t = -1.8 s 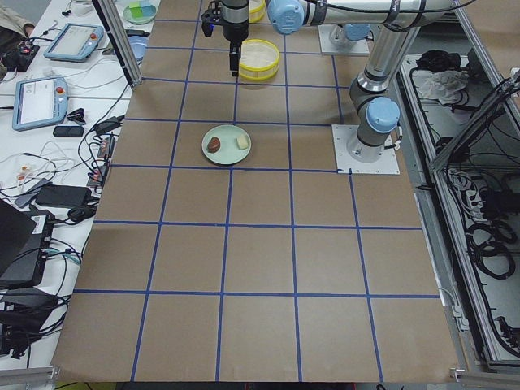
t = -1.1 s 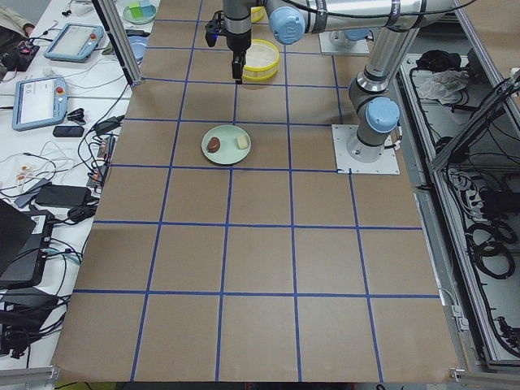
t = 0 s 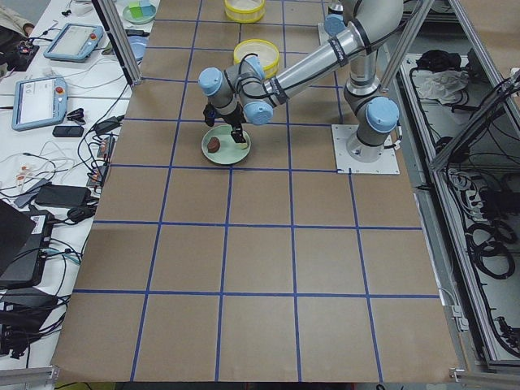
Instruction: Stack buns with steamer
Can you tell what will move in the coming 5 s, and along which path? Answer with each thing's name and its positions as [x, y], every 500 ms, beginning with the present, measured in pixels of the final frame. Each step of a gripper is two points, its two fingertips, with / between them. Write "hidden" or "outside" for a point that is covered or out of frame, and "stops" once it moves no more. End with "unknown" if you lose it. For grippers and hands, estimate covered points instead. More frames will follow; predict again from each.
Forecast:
pale cream bun: [242, 141] [240, 139] [237, 137] [238, 129] [246, 102] [255, 75] [262, 54] [262, 58] [262, 62] hidden hidden
yellow steamer tier: [245, 8] [245, 8] [246, 8] [246, 7] [244, 5] [243, 3] [242, 3] [244, 14] [246, 26] [254, 45] [256, 47]
left gripper: [241, 145]/[241, 136] [239, 143]/[239, 135] [236, 140]/[237, 133] [236, 132]/[237, 125] [245, 105]/[246, 98] [254, 77]/[254, 71] [260, 56]/[260, 50] [253, 59]/[253, 53] [246, 62]/[246, 55] [232, 78]/[232, 70] [221, 103]/[222, 96]
right gripper: outside outside outside outside outside outside outside outside [245, 14]/[245, 11] [253, 32]/[253, 29] [255, 34]/[255, 30]

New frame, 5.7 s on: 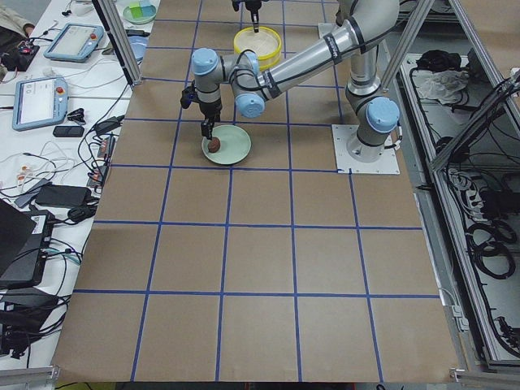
brown bun: [214, 145] [214, 145] [213, 144] [214, 139] [217, 118] [227, 88] [240, 58] [249, 40] [253, 44] [257, 49] [260, 52]
left gripper: [208, 140]/[209, 132] [210, 147]/[212, 138] [212, 151]/[214, 142] [214, 145]/[214, 137] [217, 123]/[217, 116] [227, 94]/[228, 87] [239, 63]/[240, 56] [248, 45]/[249, 38] [252, 49]/[253, 42] [256, 53]/[257, 46] [256, 56]/[257, 50]

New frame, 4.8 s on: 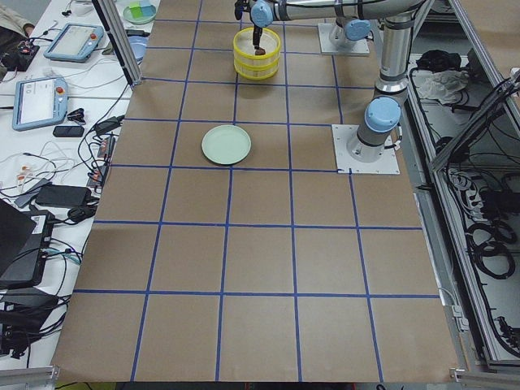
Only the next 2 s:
left gripper: [259, 55]/[259, 49] [251, 58]/[251, 52] [242, 62]/[243, 55] [234, 65]/[234, 58] [235, 65]/[236, 58]

